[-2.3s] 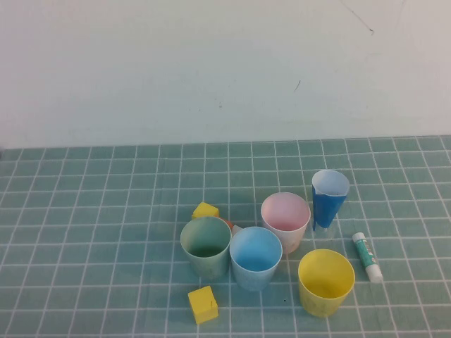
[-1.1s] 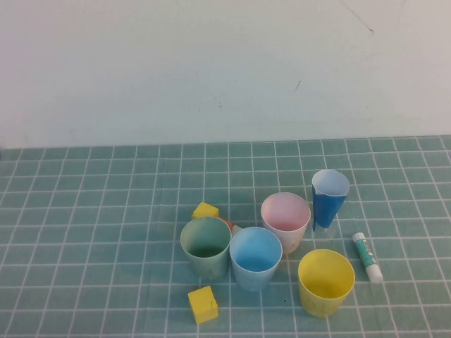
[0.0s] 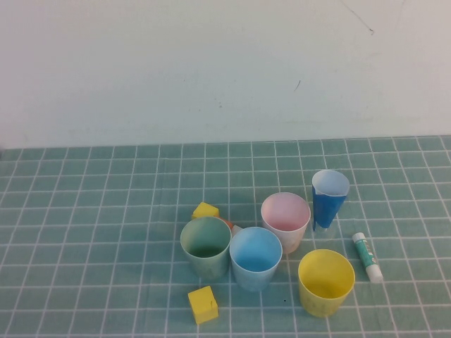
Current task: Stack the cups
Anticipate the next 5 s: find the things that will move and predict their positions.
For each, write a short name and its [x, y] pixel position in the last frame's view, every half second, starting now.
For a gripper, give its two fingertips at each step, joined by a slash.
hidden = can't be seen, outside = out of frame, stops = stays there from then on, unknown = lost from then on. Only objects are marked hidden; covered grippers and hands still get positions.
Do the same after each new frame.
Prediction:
green cup: [206, 247] [206, 247] [206, 247] [206, 247] [206, 247] [204, 244] [204, 218] [228, 219] [254, 240] [253, 243] [253, 251]
robot's left gripper: outside outside outside [144, 224]/[149, 226] [175, 221]/[204, 233] [188, 245]/[195, 247] [181, 191]/[181, 191] [233, 213]/[234, 213] [235, 234]/[236, 234] [236, 224]/[237, 224] [230, 224]/[247, 235]

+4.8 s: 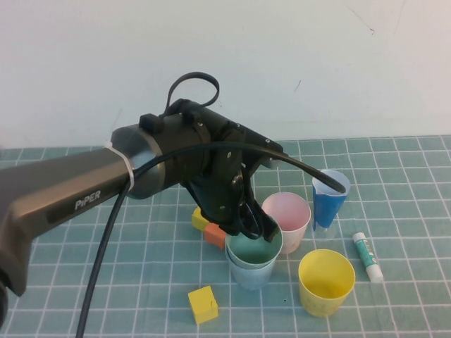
pink cup: [285, 223] [285, 223] [285, 223] [285, 223] [285, 223] [285, 223] [285, 223] [279, 220] [276, 142] [332, 199] [327, 245]
robot's left gripper: [236, 226]/[239, 229] [219, 204]/[227, 210] [176, 202]/[176, 202] [115, 261]/[115, 261] [106, 259]/[106, 260] [103, 260]/[103, 260] [103, 260]/[103, 260] [98, 266]/[98, 266] [94, 280]/[95, 281] [100, 277]/[100, 277] [99, 291]/[99, 291]
robot's right gripper: outside outside outside outside [333, 172]/[334, 170] [287, 185]/[293, 162] [281, 214]/[286, 193] [280, 205]/[281, 202] [278, 125]/[278, 123] [354, 180]/[354, 179] [330, 223]/[331, 222]

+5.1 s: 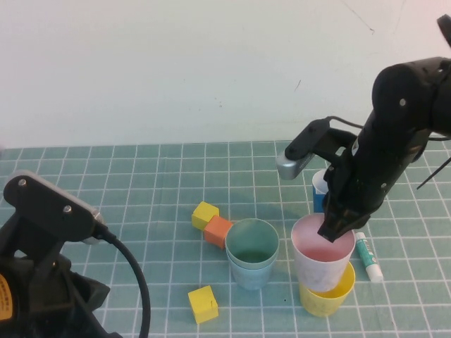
pink cup: [323, 252] [331, 249] [328, 273] [328, 273] [328, 273] [328, 273] [328, 273] [330, 274] [337, 277] [311, 221] [282, 187]
yellow cup: [326, 282] [326, 282] [326, 282] [326, 282] [326, 282] [326, 282] [326, 282] [328, 283] [332, 284] [302, 227] [272, 194]
robot's left gripper: [99, 293]/[99, 293] [105, 285]/[105, 285] [109, 280]/[109, 280] [170, 256]/[188, 266] [217, 215]/[239, 228] [207, 219]/[229, 229] [217, 196]/[220, 198] [163, 223]/[163, 223] [137, 238]/[137, 238] [133, 241]/[133, 241] [117, 284]/[118, 284]
robot's right gripper: [329, 231]/[330, 230] [340, 230]/[341, 229] [336, 235]/[345, 224] [352, 198]/[362, 184] [416, 184]/[424, 173] [432, 276]/[438, 269] [394, 275]/[418, 253] [342, 268]/[368, 248] [342, 290]/[345, 287] [320, 190]/[323, 187] [274, 198]/[276, 195]

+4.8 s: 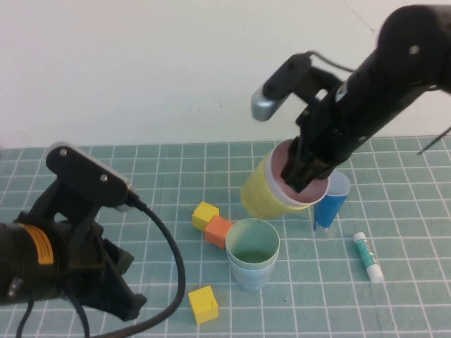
pink cup: [290, 177] [270, 201] [252, 237] stops
yellow cup: [278, 184] [261, 211] [253, 245] stops
robot's left gripper: [126, 262]/[126, 262] [118, 282]/[118, 282] [121, 274]/[121, 275] [75, 247]/[75, 247] [4, 302]/[4, 302] outside stops
robot's right gripper: [287, 177]/[289, 174] [267, 203]/[270, 200] [270, 215]/[278, 204] [233, 149]/[233, 148] [283, 153]/[283, 153] [388, 223]/[389, 222] [391, 236]/[391, 236] outside outside outside outside

